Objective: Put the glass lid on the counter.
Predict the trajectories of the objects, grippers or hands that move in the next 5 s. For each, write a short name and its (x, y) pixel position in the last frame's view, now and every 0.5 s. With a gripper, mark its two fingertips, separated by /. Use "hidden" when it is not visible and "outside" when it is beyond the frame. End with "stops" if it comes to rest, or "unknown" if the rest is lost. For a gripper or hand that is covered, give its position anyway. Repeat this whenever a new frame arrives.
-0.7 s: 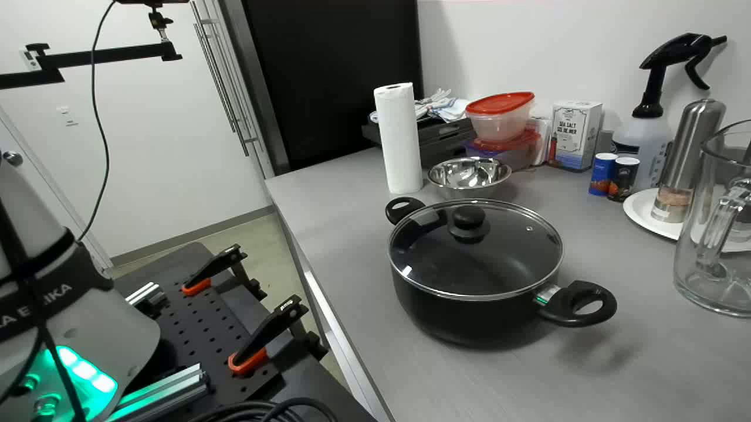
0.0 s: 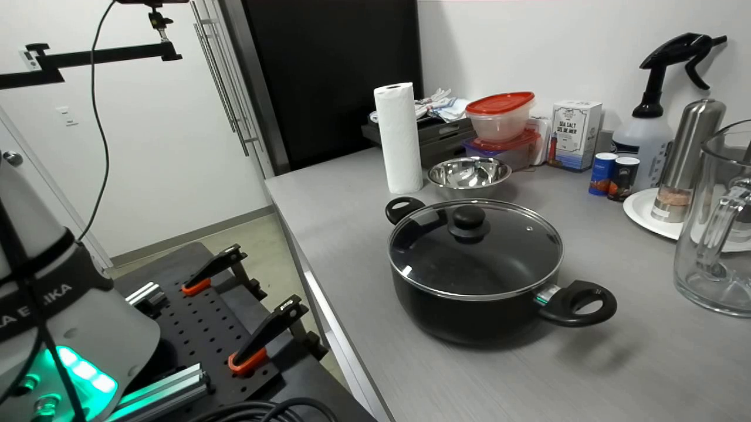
gripper: outside outside outside (333, 38)/(292, 27) (397, 85)/(355, 73) (443, 120)/(399, 104) (472, 148)/(427, 128) (489, 183)/(445, 161) (497, 205)/(457, 182) (503, 222)/(465, 198) (496, 228)/(463, 204)

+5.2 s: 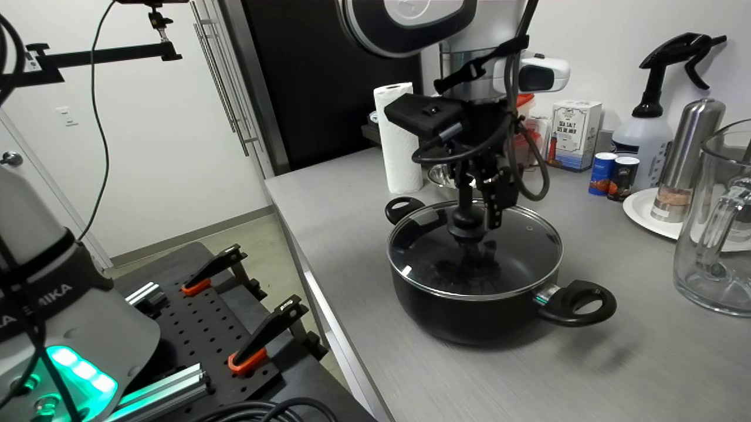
glass lid with black knob: (475, 247) (476, 248) (481, 237) (485, 215) (457, 197) (430, 181) (403, 181) (379, 183) (376, 185) (375, 194) (372, 208)
gripper: (492, 229)/(466, 209) (488, 226)/(470, 213) (493, 216)/(473, 204) (498, 191)/(476, 182) (471, 177)/(450, 171) (439, 157)/(418, 156) (406, 155)/(386, 157) (388, 164)/(369, 167) (384, 165)/(366, 169) (384, 175)/(366, 179) (377, 177)/(359, 181)

